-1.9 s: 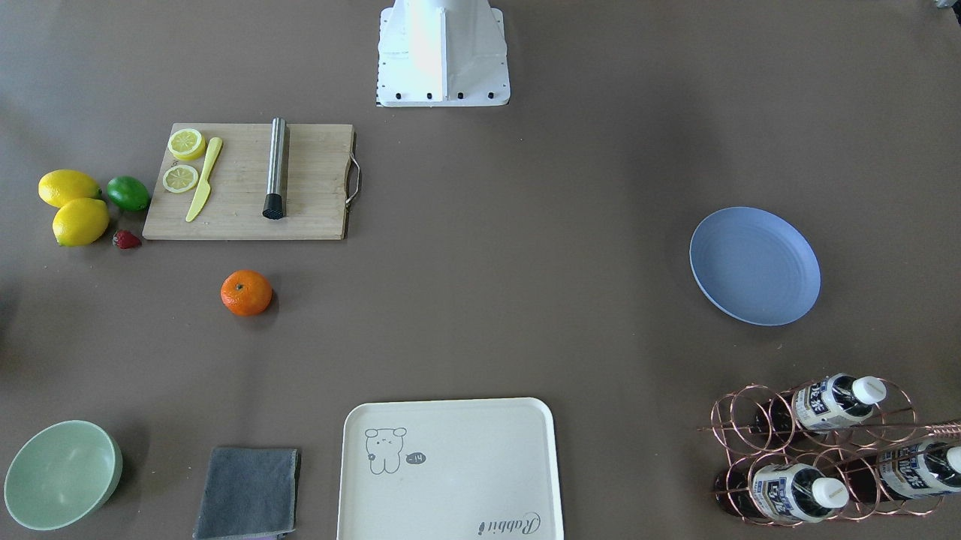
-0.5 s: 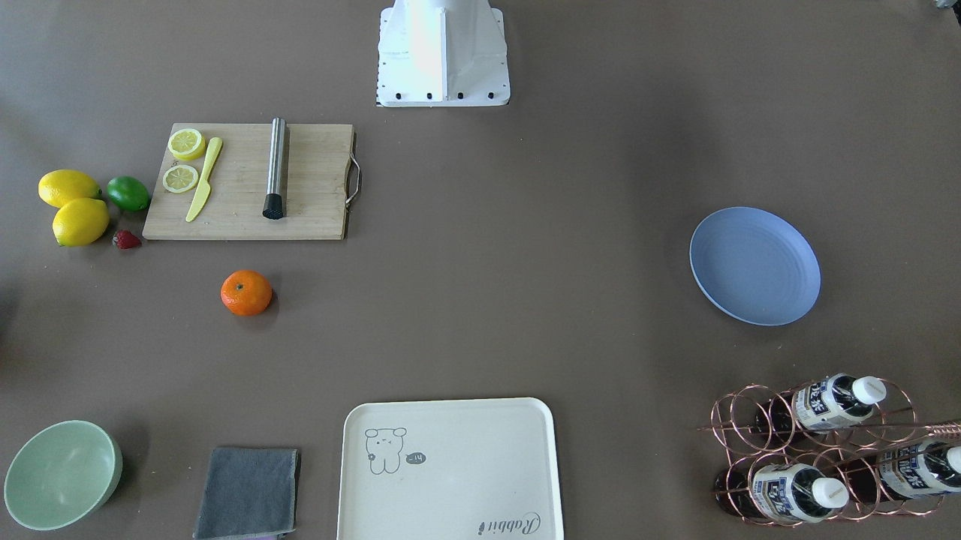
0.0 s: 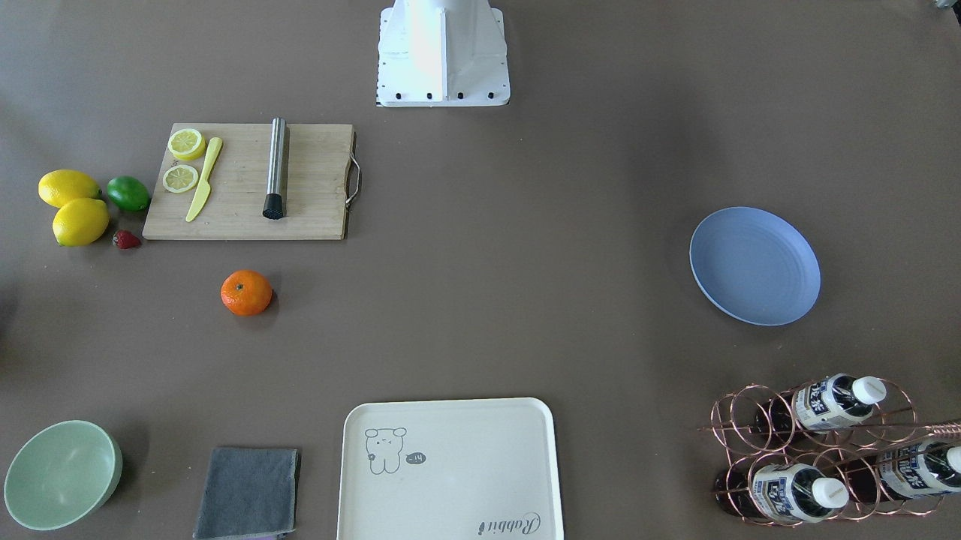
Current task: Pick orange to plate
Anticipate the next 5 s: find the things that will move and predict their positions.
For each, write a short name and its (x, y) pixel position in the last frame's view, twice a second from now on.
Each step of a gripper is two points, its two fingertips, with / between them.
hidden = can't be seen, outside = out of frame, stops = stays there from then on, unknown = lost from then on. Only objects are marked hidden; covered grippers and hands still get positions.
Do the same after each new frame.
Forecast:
blue plate: (755, 266) (755, 266) (755, 266) (755, 266) (755, 266) (755, 266) (755, 266) (755, 266) (754, 265) (739, 257) (713, 251)
robot's left gripper: outside outside outside outside outside outside/(914, 239) (888, 272)/(841, 253) (840, 273)/(797, 254) (814, 274)/(784, 261) (796, 269)/(791, 267) (780, 261)/(778, 260)
robot's right gripper: outside outside outside outside outside outside outside (33, 282)/outside (63, 288)/(10, 283) (70, 284)/(17, 280) (87, 282)/(34, 278)

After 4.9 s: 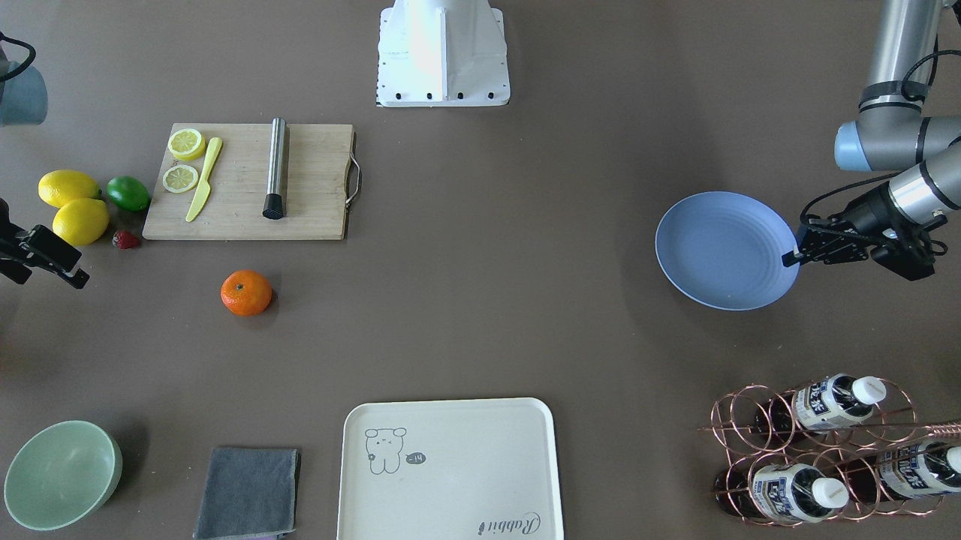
blue plate: (727, 251) (654, 251) (582, 242) (510, 228) (438, 214) (431, 219) stops
orange: (246, 293) (246, 293) (246, 293) (246, 293) (246, 293) (246, 293) (246, 293) (248, 295) (257, 287) (270, 274) (307, 253)
robot's left gripper: (785, 263)/(783, 262) (727, 256)/(725, 255) (618, 251)/(616, 251) (508, 219)/(505, 219) (492, 211)/(489, 211) (504, 220)/(484, 217) (519, 220)/(476, 214) (521, 223)/(478, 216) (522, 224)/(478, 218) (551, 242)/(506, 231) (645, 264)/(594, 248)
robot's right gripper: (82, 283)/(29, 279) (134, 282)/(81, 279) (214, 283)/(163, 278) (254, 280)/(202, 273) (278, 272)/(228, 265) (280, 272)/(229, 265) (268, 286)/(215, 281) (276, 300)/(223, 294) (280, 305)/(234, 300) (288, 288)/(245, 285) (345, 257)/(302, 253)

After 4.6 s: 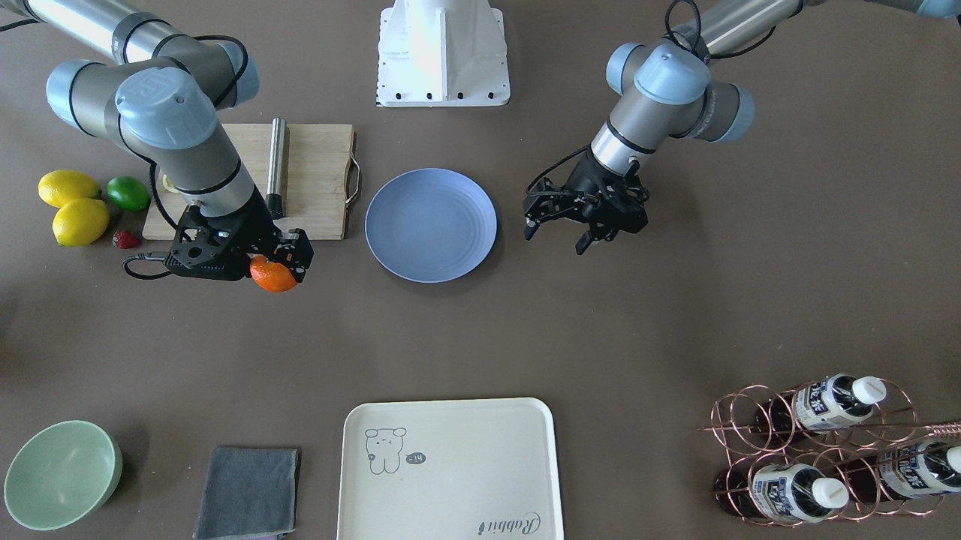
orange: (273, 270) (319, 247) (365, 224) (394, 213) (410, 213) (425, 213) stops
robot's left gripper: (575, 251)/(528, 237) (680, 267)/(628, 250) (774, 265)/(721, 248) (818, 262)/(765, 244) (844, 263)/(790, 245) (854, 266)/(800, 248) (861, 265)/(806, 248) (916, 240)/(861, 222) outside/(909, 193) outside/(957, 175) outside
robot's right gripper: (299, 279)/(255, 275) (361, 250)/(318, 246) (396, 230)/(355, 227) (422, 220)/(382, 218) (438, 225)/(398, 223) (447, 223)/(407, 220) (452, 224)/(401, 218) (348, 226)/(291, 221) (187, 225)/(124, 228) (4, 210)/outside outside

